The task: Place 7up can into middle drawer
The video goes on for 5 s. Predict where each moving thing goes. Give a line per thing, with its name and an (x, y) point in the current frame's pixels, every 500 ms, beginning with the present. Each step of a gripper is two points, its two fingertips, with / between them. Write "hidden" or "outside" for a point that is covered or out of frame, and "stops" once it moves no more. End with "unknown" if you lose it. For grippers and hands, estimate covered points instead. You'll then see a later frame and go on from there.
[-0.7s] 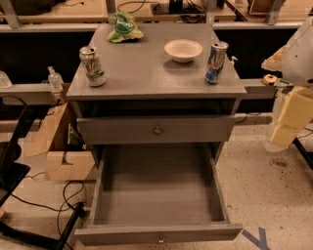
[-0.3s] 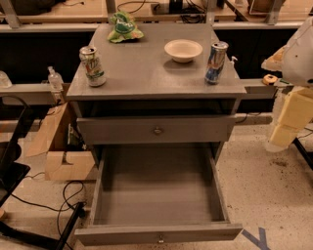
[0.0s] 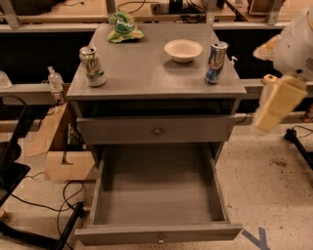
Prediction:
robot gripper with yellow fingers: (258, 130)/(255, 53) (211, 72)/(228, 14) (178, 38)/(204, 0) (157, 26)/(185, 1) (148, 36)/(177, 3) (124, 57)/(154, 23) (105, 65)/(135, 34) (90, 65)/(117, 39) (74, 65)/(99, 43) (78, 60)/(91, 46) (77, 60)/(90, 46)

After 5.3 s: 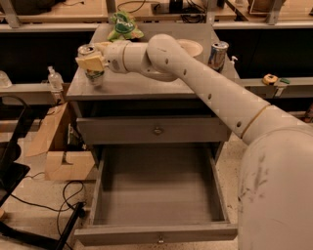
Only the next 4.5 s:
silver and green 7up can: (91, 64) (91, 80) (121, 114) (150, 141) (156, 159) (146, 166) (127, 181) (121, 187) stops
robot gripper with yellow fingers: (76, 61)/(90, 46) (76, 79)/(89, 58) (109, 116)/(117, 92) (141, 144)/(147, 122) (149, 162)/(153, 143) (140, 170)/(144, 150) (120, 185)/(125, 167) (115, 190)/(119, 172) (114, 190)/(118, 172) (113, 192)/(118, 169)

